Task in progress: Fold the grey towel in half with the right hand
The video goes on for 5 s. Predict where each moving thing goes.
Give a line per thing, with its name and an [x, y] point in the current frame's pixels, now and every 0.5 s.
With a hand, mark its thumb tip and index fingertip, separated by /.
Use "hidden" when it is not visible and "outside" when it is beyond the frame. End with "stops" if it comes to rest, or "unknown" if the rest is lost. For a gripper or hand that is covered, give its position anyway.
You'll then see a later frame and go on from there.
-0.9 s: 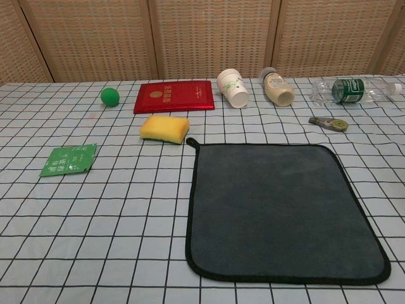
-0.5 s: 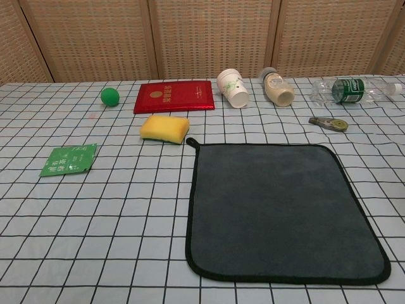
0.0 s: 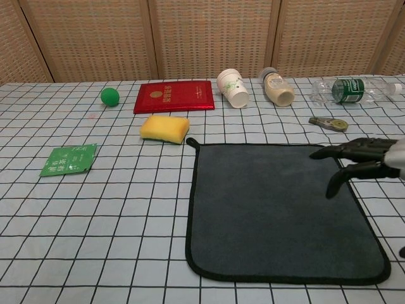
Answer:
grey and yellow towel: [279, 215] [279, 215] [279, 215] [279, 215] [279, 213] [277, 210] [276, 202] [277, 191] [275, 182] [271, 174] [271, 172]
right robot hand: [400, 253]/[328, 197] [338, 275]/[281, 236] [304, 285]/[256, 255] [297, 285]/[255, 257] [292, 279]/[259, 257] [287, 265]/[265, 252] [277, 237]/[269, 230] [271, 194]/[263, 185] [266, 169]/[261, 160] [259, 153]/[255, 144] [258, 151]/[253, 142]

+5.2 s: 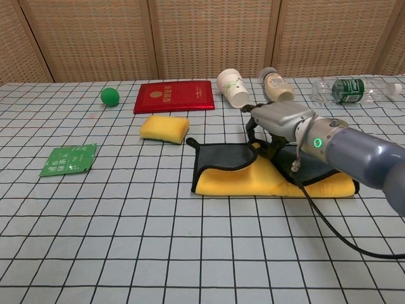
right robot hand: [257, 150]/[252, 142] [257, 147]/[253, 142] [255, 141]/[235, 101] [290, 140]/[264, 104] [318, 165]/[293, 140] [330, 186]/[309, 168] [321, 177]/[313, 172] [318, 156]/[313, 153] [327, 139]/[322, 125] [342, 150]/[327, 93] [369, 122]/[348, 53]

